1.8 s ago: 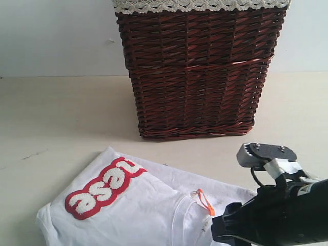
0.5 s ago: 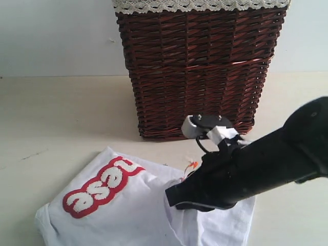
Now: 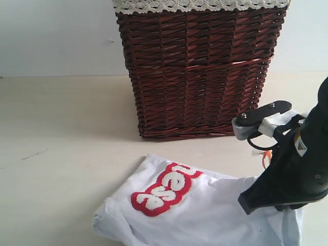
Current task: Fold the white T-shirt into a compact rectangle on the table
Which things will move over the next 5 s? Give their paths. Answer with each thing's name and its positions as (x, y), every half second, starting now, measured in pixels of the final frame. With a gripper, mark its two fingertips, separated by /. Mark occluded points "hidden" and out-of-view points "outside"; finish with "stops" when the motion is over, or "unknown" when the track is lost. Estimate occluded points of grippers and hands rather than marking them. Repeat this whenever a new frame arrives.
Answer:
white T-shirt with red lettering: (206, 213) (214, 214) (212, 216) (190, 223) (169, 229) (167, 231) (163, 236) (159, 241) (156, 232) (154, 225) (156, 217)
robot's right gripper: (294, 194)/(296, 194) (315, 219)/outside (222, 168)/(223, 167) (168, 225)/(169, 225) (139, 210)/(140, 208) (128, 189)/(129, 188) (112, 159)/(112, 159) outside (141, 201)/(142, 201) (223, 222)/(223, 222) (217, 183)/(217, 183)

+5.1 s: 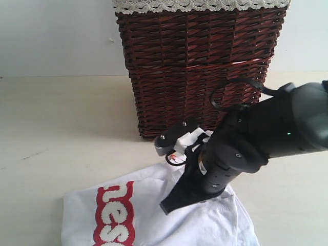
white T-shirt with red lettering: (157, 215) (150, 207) (144, 198) (137, 200) (130, 203) (129, 204) (129, 204) (129, 204) (129, 204) (129, 204) (141, 191)
robot's right gripper: (210, 177)/(210, 177) (154, 185)/(155, 185) (145, 145)/(146, 145) (96, 203)/(97, 203) (95, 153)/(96, 153) (200, 166)/(200, 165) (208, 176)/(209, 176) (201, 165)/(228, 158) (194, 168)/(218, 161) (201, 163)/(202, 162) (208, 103)/(210, 103)

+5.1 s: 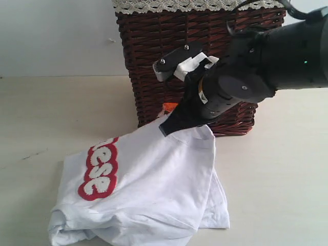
robot's right gripper: (217, 107)/(219, 107) (232, 116)/(251, 106) (181, 153)/(181, 153) (170, 179)/(170, 179) (121, 193)/(122, 193) (113, 192)/(113, 192) (188, 4)/(188, 4) outside stops

